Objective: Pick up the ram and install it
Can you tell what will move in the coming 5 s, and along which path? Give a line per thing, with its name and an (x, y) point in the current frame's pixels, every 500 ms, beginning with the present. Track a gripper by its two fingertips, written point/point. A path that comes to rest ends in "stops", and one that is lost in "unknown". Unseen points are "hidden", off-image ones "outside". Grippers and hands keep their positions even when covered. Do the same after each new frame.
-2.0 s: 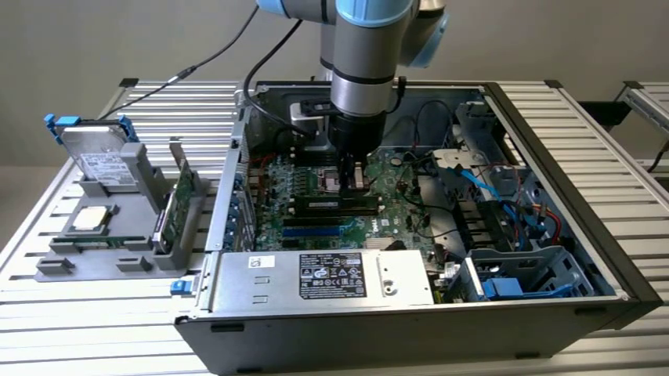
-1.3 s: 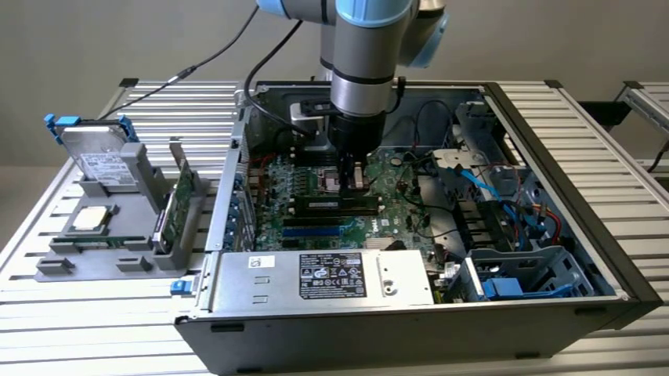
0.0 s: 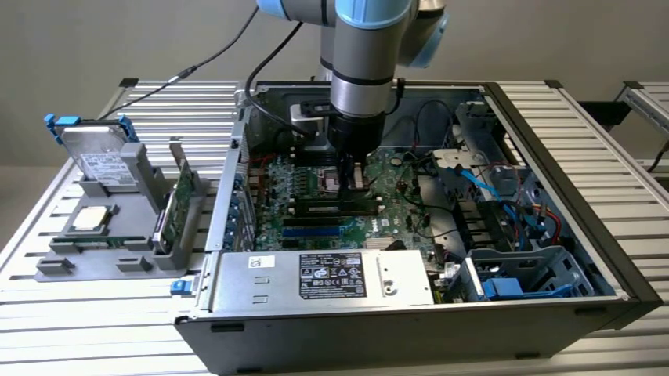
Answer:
gripper: (344, 203)/(345, 207) (343, 197)/(346, 209) (343, 187)/(347, 202) (343, 183)/(347, 199) (344, 188)/(346, 195) (345, 191)/(345, 191) (345, 191)/(345, 191) (345, 191)/(345, 191) (345, 191)/(346, 191) (352, 191)/(352, 191) (358, 192)/(358, 192)

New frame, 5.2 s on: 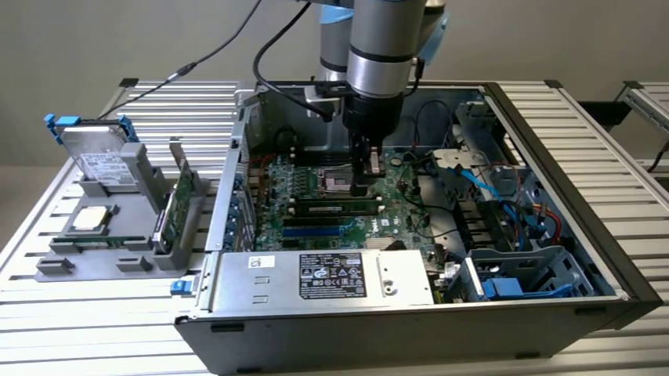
gripper: (358, 194)/(358, 194) (357, 197)/(357, 198) (357, 201)/(357, 201) (357, 199)/(357, 199) (354, 193)/(354, 193) (348, 192)/(348, 193) (343, 193)/(343, 194) (342, 197)/(342, 197) (340, 201)/(341, 201) (340, 202)/(340, 202) (341, 194)/(341, 194)

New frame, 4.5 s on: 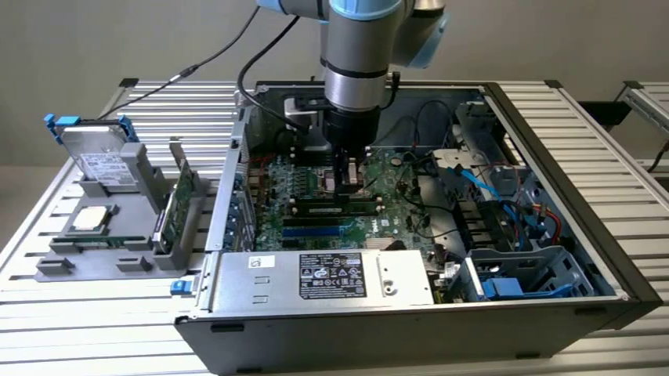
gripper: (340, 202)/(340, 202) (341, 194)/(341, 194) (341, 188)/(341, 188) stops

